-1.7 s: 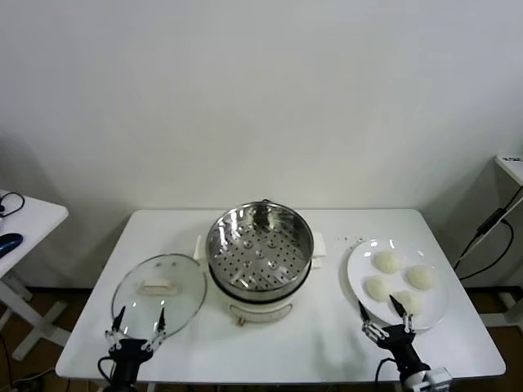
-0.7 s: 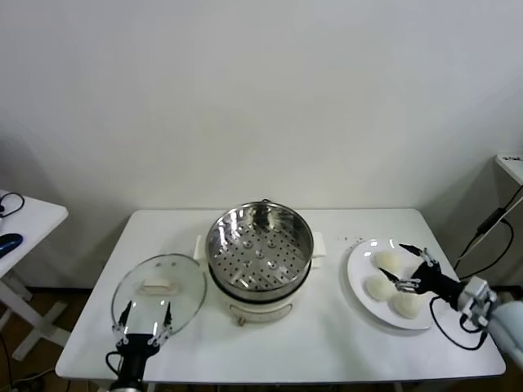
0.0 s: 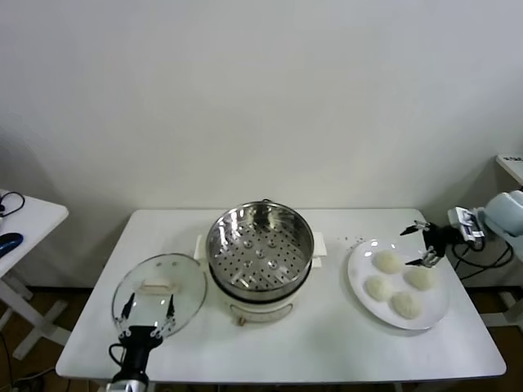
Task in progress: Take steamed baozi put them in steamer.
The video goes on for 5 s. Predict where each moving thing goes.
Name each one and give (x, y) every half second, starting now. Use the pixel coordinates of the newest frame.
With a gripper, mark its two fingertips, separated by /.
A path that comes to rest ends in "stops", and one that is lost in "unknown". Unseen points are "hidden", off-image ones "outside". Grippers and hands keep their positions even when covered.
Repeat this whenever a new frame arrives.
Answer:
white baozi: (388, 261) (388, 261) (388, 261) (388, 261) (388, 261) (383, 249) (358, 207) (318, 217) (278, 226) (262, 231) (263, 232)
robot's left gripper: (132, 295)/(169, 296) (124, 293)/(162, 293) (119, 294)/(157, 294) (117, 295)/(156, 294) (117, 297)/(155, 296) stops
robot's right gripper: (402, 236)/(408, 265) (394, 236)/(402, 262) (387, 248)/(395, 273) (384, 250)/(393, 275) (384, 254)/(390, 273) (379, 239)/(386, 258) (341, 194)/(356, 211) (284, 196)/(305, 206) (253, 225)/(275, 229) (253, 232)/(275, 235) (252, 237)/(274, 240)

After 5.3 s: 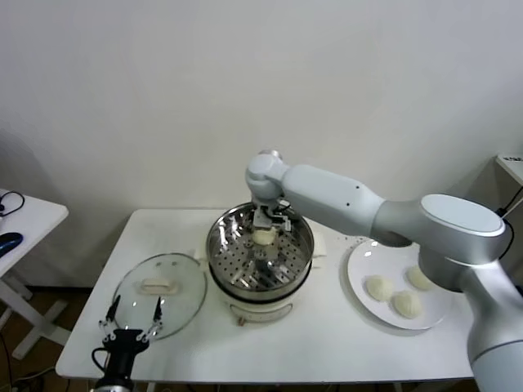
white baozi: (378, 287) (378, 287) (378, 287) (378, 287) (378, 287) (378, 287) (378, 287) (377, 285) (370, 265) (343, 221) (303, 229)
robot's left gripper: (117, 298)/(156, 299) (118, 297)/(157, 298) (118, 290)/(157, 291) (120, 289)/(159, 291) (119, 292)/(158, 294) (117, 294)/(156, 295) (116, 294)/(155, 296) (117, 294)/(156, 295) (117, 293)/(157, 294) (125, 289)/(164, 292) (126, 287)/(165, 289)
robot's right gripper: (251, 233)/(280, 238) (267, 215)/(298, 223) (333, 204)/(354, 229) (378, 241)/(390, 270) (382, 265)/(392, 293) (377, 275)/(386, 303) (374, 277)/(383, 304) (372, 279)/(379, 299) (366, 254)/(371, 273) (335, 198)/(337, 217) (276, 196)/(278, 215)

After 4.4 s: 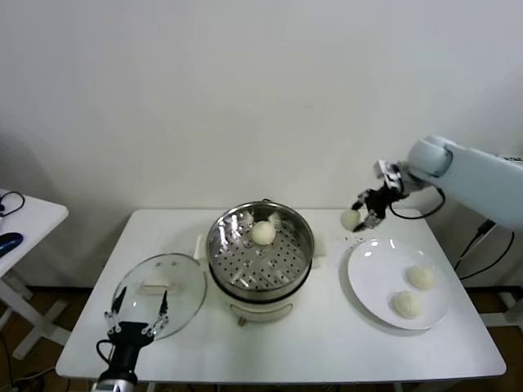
white baozi: (351, 220) (311, 228) (271, 235) (239, 243) (238, 250) (237, 255) stops
robot's left gripper: (124, 290)/(162, 293) (127, 287)/(166, 290) (127, 283)/(166, 286) (124, 278)/(164, 281) (122, 278)/(161, 280) (122, 278)/(161, 281) (122, 277)/(161, 279) (120, 278)/(160, 281) (120, 275)/(159, 278) (122, 281)/(161, 284) (120, 284)/(159, 287)
robot's right gripper: (344, 206)/(347, 225) (287, 191)/(289, 210) (243, 221)/(245, 240) (235, 242)/(239, 260) (233, 249)/(237, 268) (234, 248)/(240, 272) (242, 235)/(251, 261) (308, 223)/(323, 252) (379, 242)/(396, 272) (401, 273)/(418, 303) (402, 289)/(419, 319)

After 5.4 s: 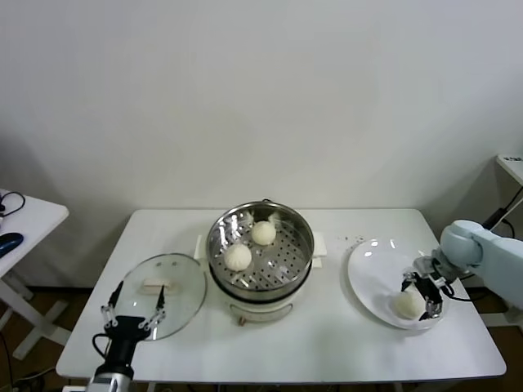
white baozi: (407, 304) (407, 304) (406, 304) (383, 267) (354, 237) (297, 236) (269, 257) (266, 273) stops
robot's left gripper: (120, 284)/(160, 287) (120, 285)/(160, 288) (120, 286)/(159, 289) (122, 287)/(161, 290) (127, 288)/(165, 292) (129, 289)/(167, 293) stops
robot's right gripper: (401, 292)/(417, 322) (400, 293)/(417, 323) (399, 294)/(413, 318) (385, 267)/(400, 289) (337, 226)/(361, 241) (280, 234)/(306, 239) (253, 261)/(279, 261) (253, 278)/(279, 276) (255, 282)/(281, 279) (252, 281)/(285, 276) (253, 263)/(286, 259)

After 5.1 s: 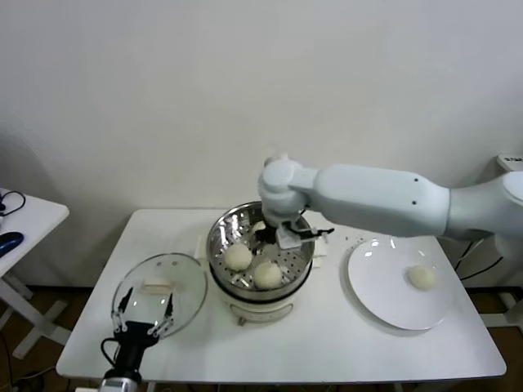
white baozi: (422, 277) (422, 277) (422, 277) (422, 277) (422, 277) (422, 277) (422, 277) (422, 274) (407, 247) (357, 213) (308, 218)
robot's left gripper: (130, 291)/(168, 295) (136, 281)/(173, 287) (145, 277)/(183, 284) (147, 280)/(184, 287) (146, 284)/(183, 291) (144, 284)/(181, 292) (145, 284)/(182, 291) (144, 285)/(181, 292) (145, 282)/(183, 289) (155, 277)/(192, 285) (164, 269)/(201, 278)
robot's right gripper: (257, 254)/(290, 252) (330, 214)/(358, 236) (400, 233)/(419, 263) (426, 255)/(440, 284) (426, 259)/(439, 286) (416, 264)/(428, 290) (415, 267)/(426, 292) (416, 265)/(426, 287) (404, 242)/(412, 264) (351, 201)/(357, 223) (303, 211)/(306, 233)

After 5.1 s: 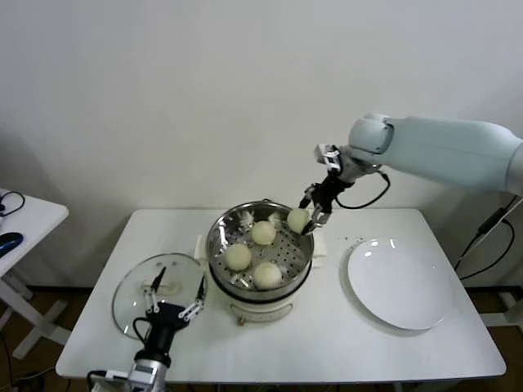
white baozi: (299, 220) (290, 234) (289, 240) (289, 243) (288, 246) stops
robot's left gripper: (163, 270)/(200, 278) (159, 272)/(196, 280) (159, 270)/(196, 278) (159, 270)/(196, 278) (159, 270)/(196, 278) (159, 269)/(195, 278) (149, 264)/(187, 273) (150, 264)/(188, 273) (146, 265)/(184, 275) (135, 262)/(171, 274) (134, 263)/(153, 282)
robot's right gripper: (297, 215)/(301, 237) (285, 230)/(289, 251) (286, 234)/(291, 255) (287, 239)/(293, 260) (286, 241)/(291, 262) (283, 236)/(290, 262) (282, 216)/(288, 243) (309, 188)/(306, 217) (327, 172)/(309, 198) (392, 183)/(363, 198) (422, 221)/(390, 228)

